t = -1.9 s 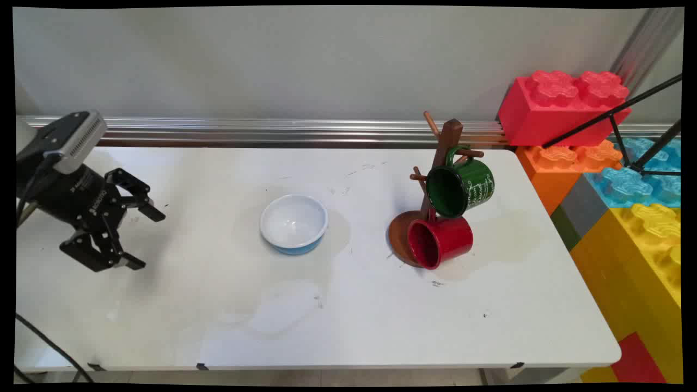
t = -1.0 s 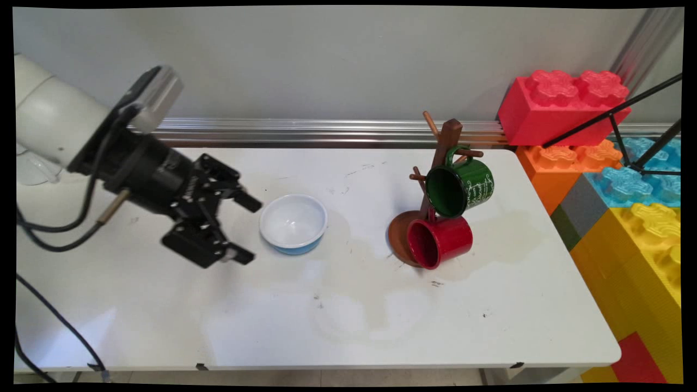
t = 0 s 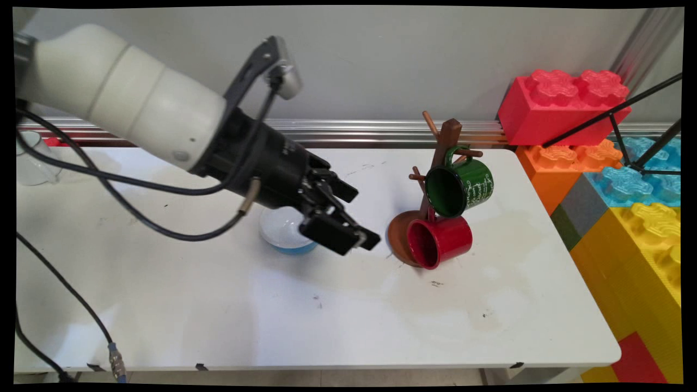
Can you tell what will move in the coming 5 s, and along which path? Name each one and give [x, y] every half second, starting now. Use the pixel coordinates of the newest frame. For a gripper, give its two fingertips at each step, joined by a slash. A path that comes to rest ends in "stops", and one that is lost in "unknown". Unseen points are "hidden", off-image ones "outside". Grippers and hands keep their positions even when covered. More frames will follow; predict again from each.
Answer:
green mug with white lettering: [460, 185] [460, 185] [460, 185] [460, 185] [460, 185] [460, 185] [460, 185] [460, 185] [466, 181] [474, 179] [487, 190]
black two-finger gripper: [377, 243]/[355, 196] [418, 242]/[390, 200] [456, 238]/[423, 201] [481, 229]/[448, 196] [493, 219]/[460, 191] [501, 211]/[467, 185] [505, 207]/[470, 180] [497, 200]/[473, 182] [487, 193]/[477, 185] [487, 191]/[482, 186] [497, 198]/[491, 193]

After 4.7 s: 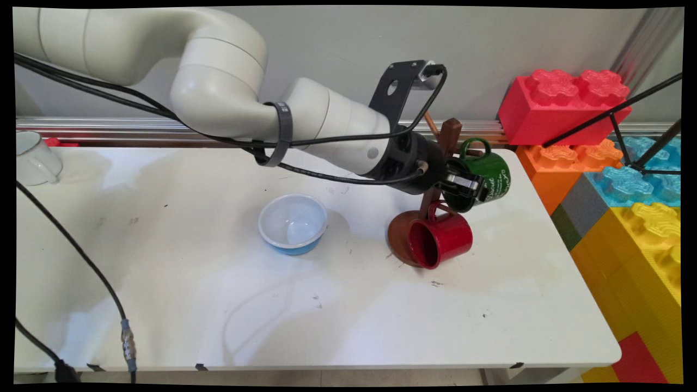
green mug with white lettering: [477, 179] [491, 196] [501, 208] [495, 209] [441, 202] [392, 203] [358, 210] [344, 220] [336, 229] [327, 240] [312, 251]
black two-finger gripper: [489, 191]/[484, 186] [501, 201]/[495, 196] [508, 210]/[502, 204] [500, 212]/[495, 206] [445, 207]/[441, 200] [392, 208]/[390, 201] [355, 218]/[354, 210] [337, 227]/[337, 220] [330, 238]/[331, 230] [321, 250]/[322, 243] [304, 262]/[306, 255]

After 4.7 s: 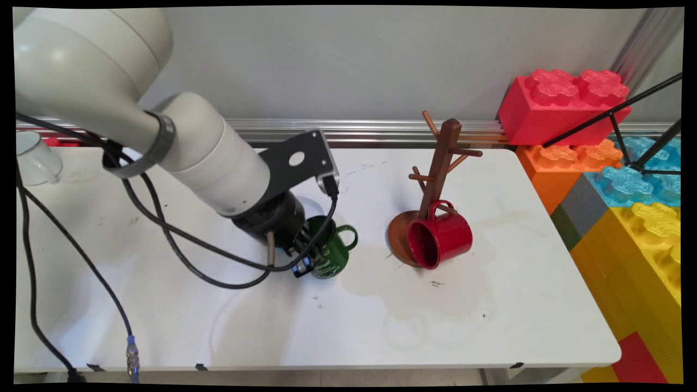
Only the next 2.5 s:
green mug with white lettering: [322, 246] [303, 255] [283, 263] [267, 269] [258, 270] [256, 270]
black two-finger gripper: [316, 257]/[317, 249] [295, 267]/[296, 260] [273, 277]/[275, 270] [256, 283]/[258, 277] [247, 284]/[250, 277] [246, 284]/[248, 278]

